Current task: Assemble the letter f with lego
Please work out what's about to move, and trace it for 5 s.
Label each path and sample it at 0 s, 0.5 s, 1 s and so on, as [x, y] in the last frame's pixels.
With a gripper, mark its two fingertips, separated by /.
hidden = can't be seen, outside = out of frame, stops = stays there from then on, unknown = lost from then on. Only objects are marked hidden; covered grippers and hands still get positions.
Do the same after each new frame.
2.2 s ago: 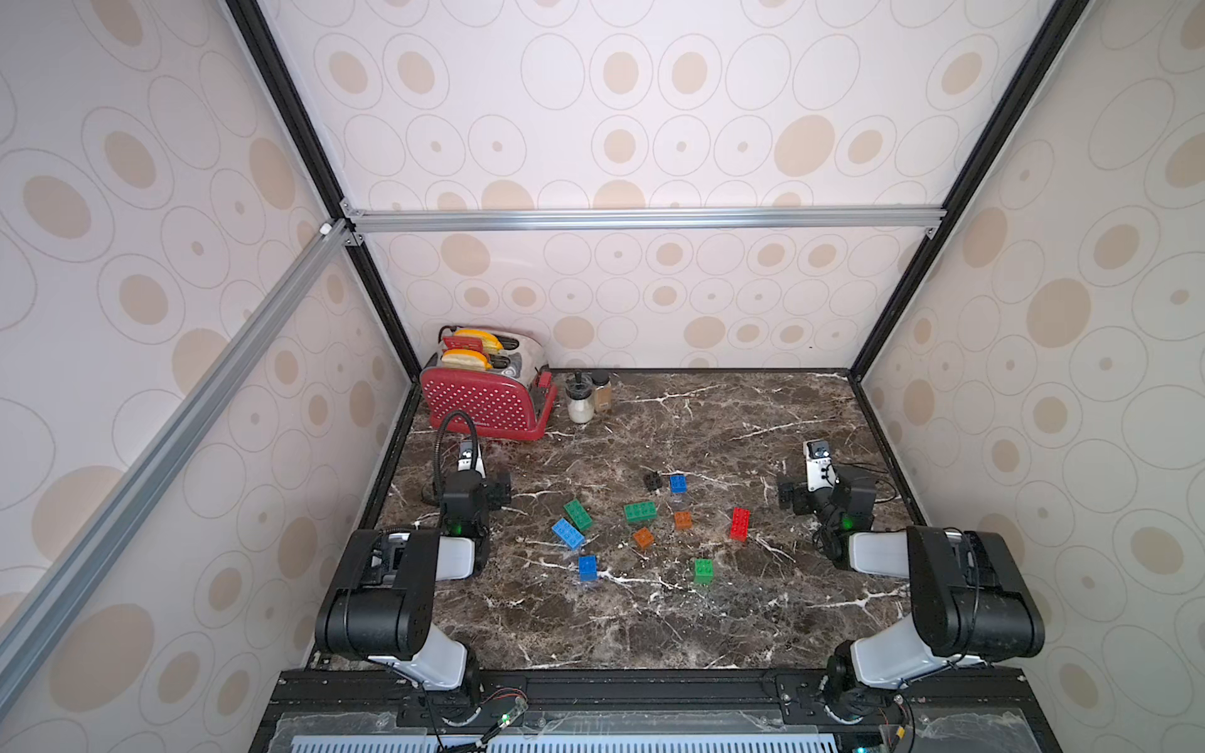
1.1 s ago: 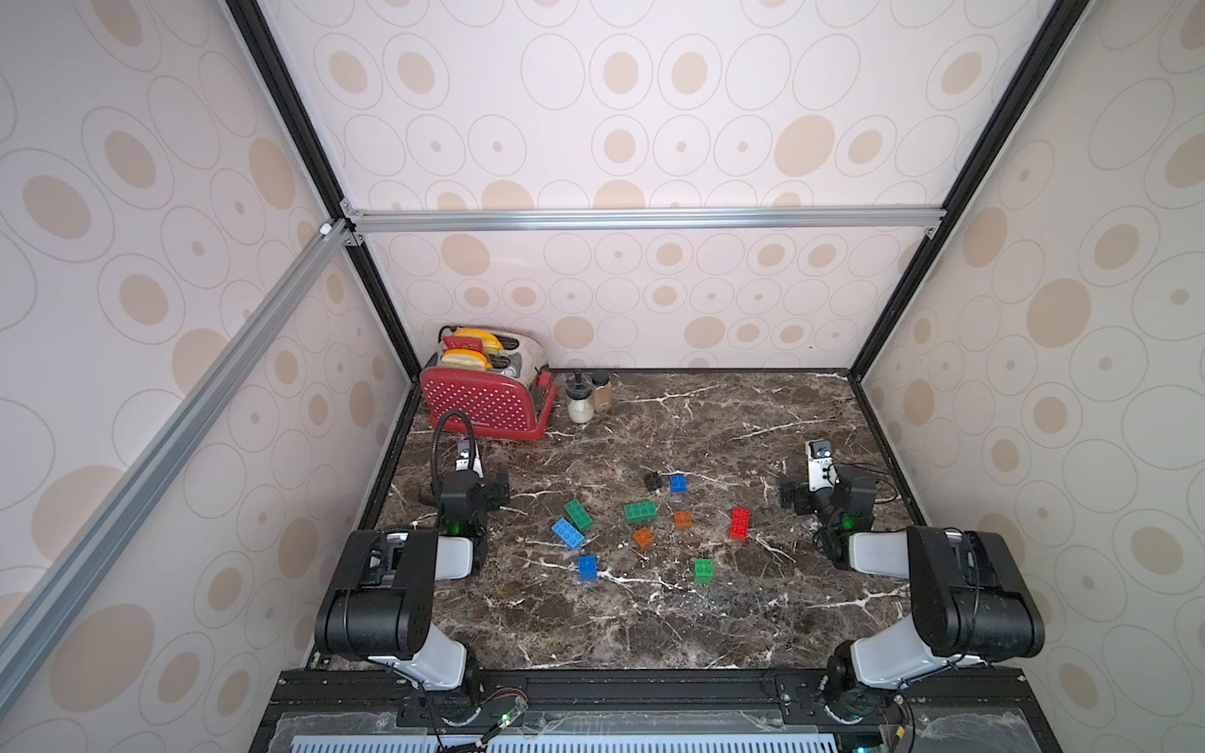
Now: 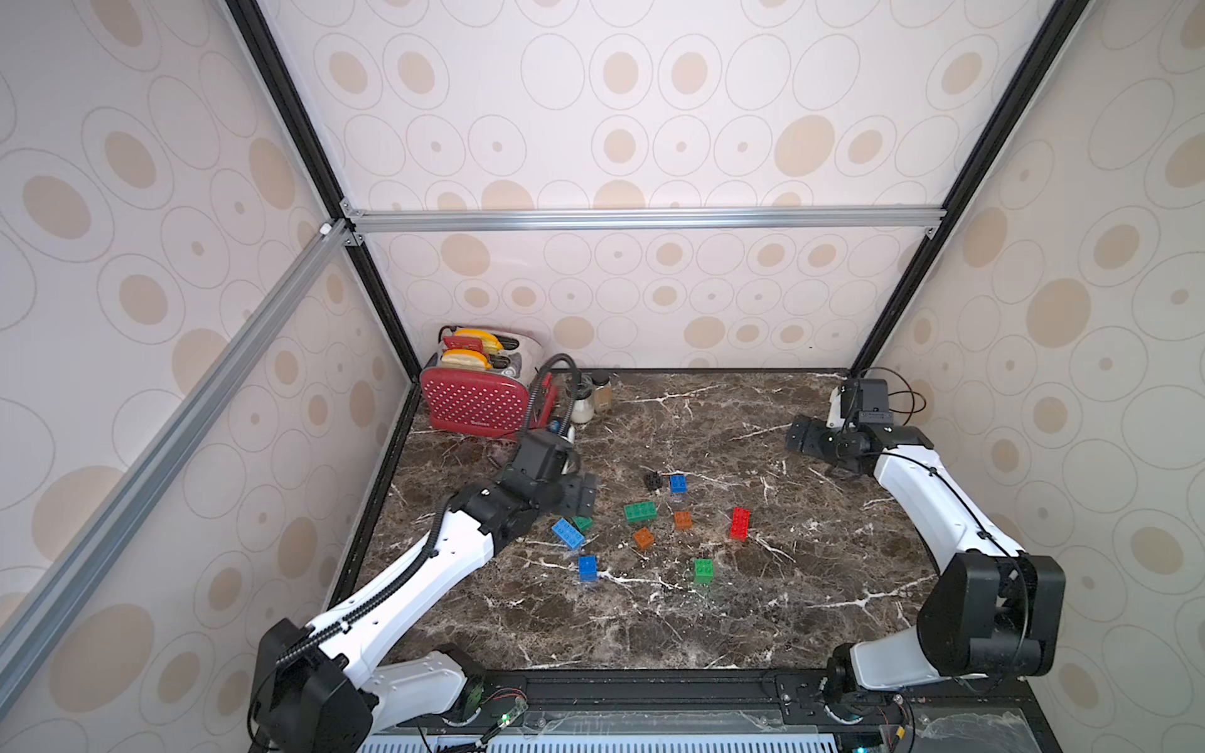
long red lego brick: [738, 523] [738, 523] [738, 525] [730, 521] [732, 512] [732, 504] stops
robot's left gripper: [545, 477]/[593, 485] [569, 524]/[616, 537] [553, 535]/[601, 546] [545, 538]/[594, 548] [544, 538]/[593, 547] [561, 528]/[608, 533] [557, 533]/[605, 540] [554, 533]/[602, 542] [554, 533]/[601, 543] [556, 549]/[602, 559] [555, 551]/[601, 561]
robot's right gripper: [790, 433]/[833, 452] [734, 508]/[778, 514] [715, 538]/[754, 544] [698, 530]/[735, 539] [680, 496]/[716, 503] [710, 503]/[755, 512] [703, 496]/[745, 511] stops

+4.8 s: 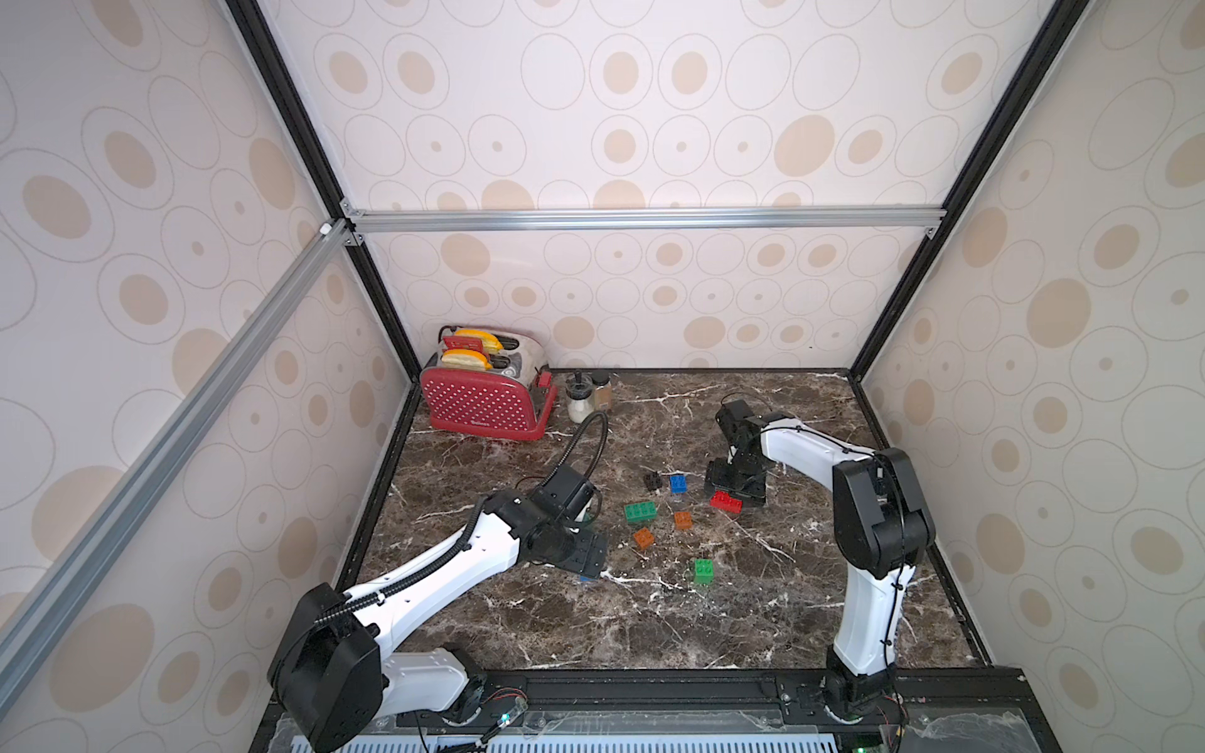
long red lego brick: [725, 501] [725, 509] [725, 518] [714, 544] [708, 568] stops
robot's left gripper: [555, 550]/[601, 561] [555, 555]/[601, 565] [584, 569]/[627, 579] [577, 550]/[620, 549] [557, 555]/[599, 551] stops
robot's right gripper: [709, 495]/[741, 506] [711, 499]/[739, 508] [716, 497]/[745, 503] [692, 547]/[724, 548] [687, 568]/[720, 571] stops

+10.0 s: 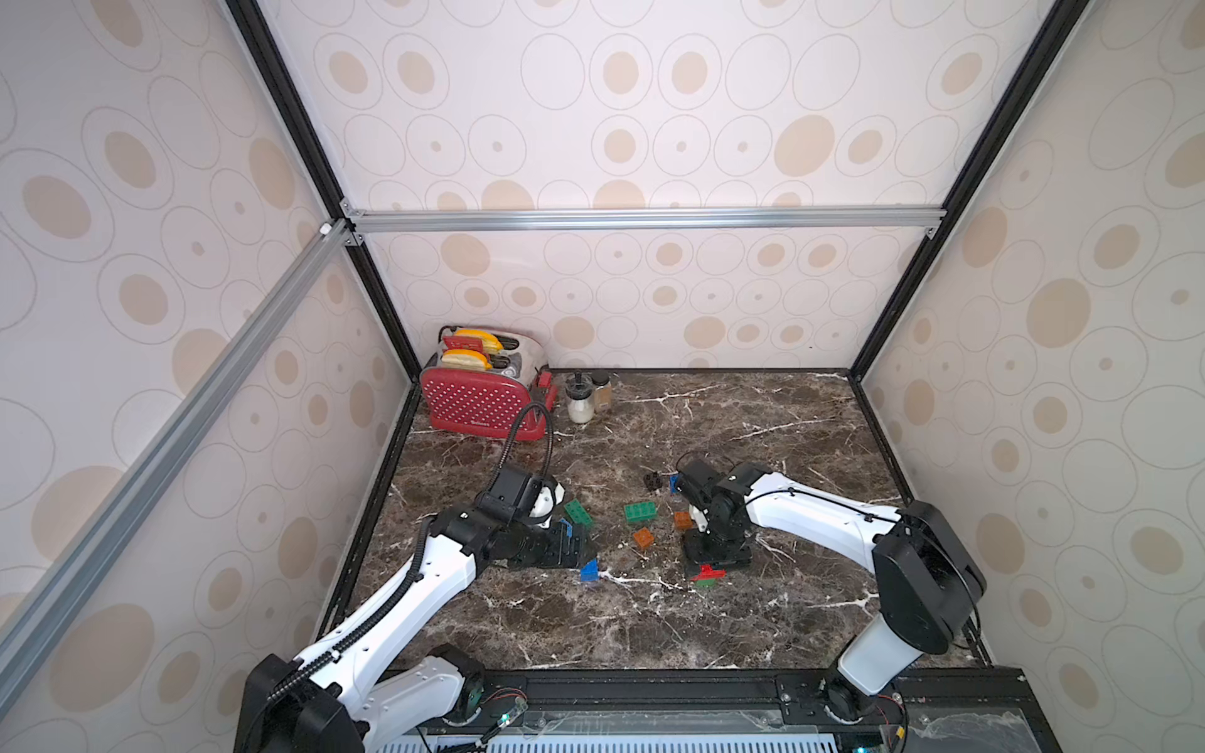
robot's right gripper: [691, 577]/[722, 576] [691, 577]/[722, 576] [691, 576]/[722, 575] [691, 573]/[722, 572] [694, 573]/[726, 572] [693, 574]/[725, 574] [693, 572]/[725, 571] [694, 571]/[731, 568] [678, 536]/[720, 532] [676, 493]/[703, 490] [661, 472]/[701, 469]

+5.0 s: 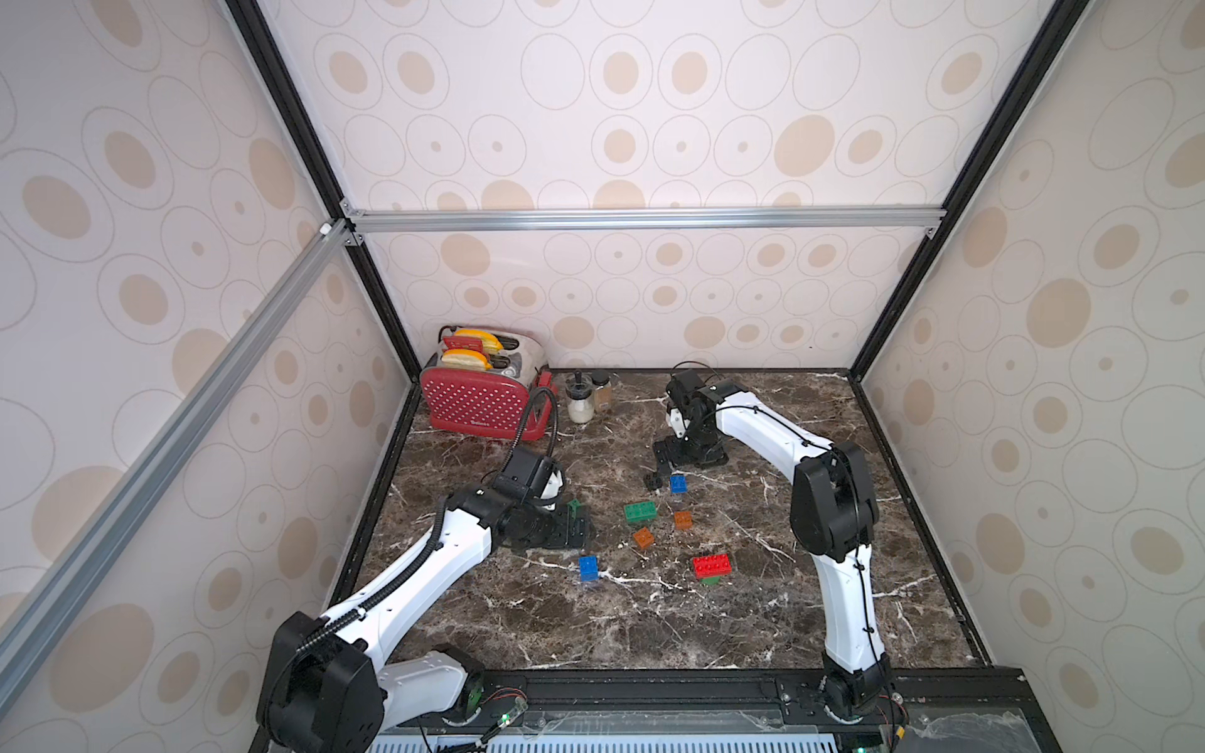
small blue lego brick: [678, 484] [678, 484] [679, 485] [689, 488] [699, 490] [711, 513] [720, 555] stops
robot's left gripper: [549, 539]/[594, 533] [552, 536]/[596, 531] [553, 533]/[597, 529] [553, 534]/[597, 530] [564, 537]/[606, 533] [613, 547]/[650, 539] [619, 563]/[654, 554] [615, 568]/[649, 561] stops
robot's right gripper: [661, 472]/[701, 469] [670, 478]/[695, 477] [669, 480]/[689, 480] [672, 481]/[686, 481] [673, 477]/[686, 476] [712, 514]/[726, 513] [705, 549]/[720, 547] [705, 557]/[720, 556] stops

